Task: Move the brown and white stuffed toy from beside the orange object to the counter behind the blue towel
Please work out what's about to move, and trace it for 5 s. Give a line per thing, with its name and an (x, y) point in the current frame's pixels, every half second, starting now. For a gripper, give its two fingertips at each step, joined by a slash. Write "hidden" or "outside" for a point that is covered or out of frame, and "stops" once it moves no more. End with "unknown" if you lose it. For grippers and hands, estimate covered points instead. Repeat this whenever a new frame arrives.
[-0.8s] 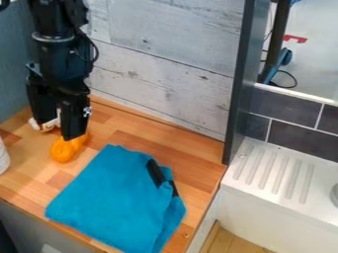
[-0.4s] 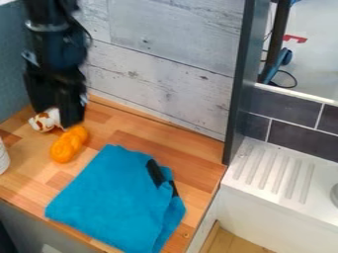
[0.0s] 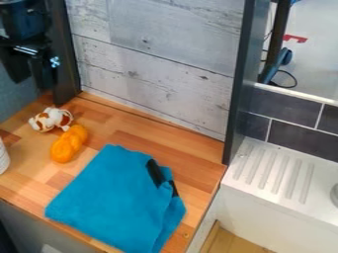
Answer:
brown and white stuffed toy: (51, 119) (51, 119) (51, 119) (49, 119) (47, 119) (46, 120) (40, 71) (86, 56) (134, 91) (167, 124) (167, 131)
black robot gripper: (18, 81)/(45, 90) (24, 79)/(48, 90) (25, 87)/(46, 99) (28, 103)/(46, 115) (31, 119)/(46, 130) (32, 126)/(45, 138) (21, 81)/(40, 94) (65, 70)/(87, 83) (114, 104)/(134, 115) (147, 135)/(166, 146) (147, 141)/(168, 152)

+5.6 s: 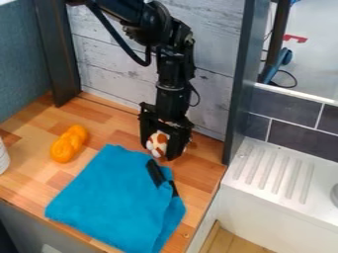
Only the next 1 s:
black robot gripper: (147, 148)/(171, 160) (113, 120)/(139, 133) (79, 92)/(107, 106)

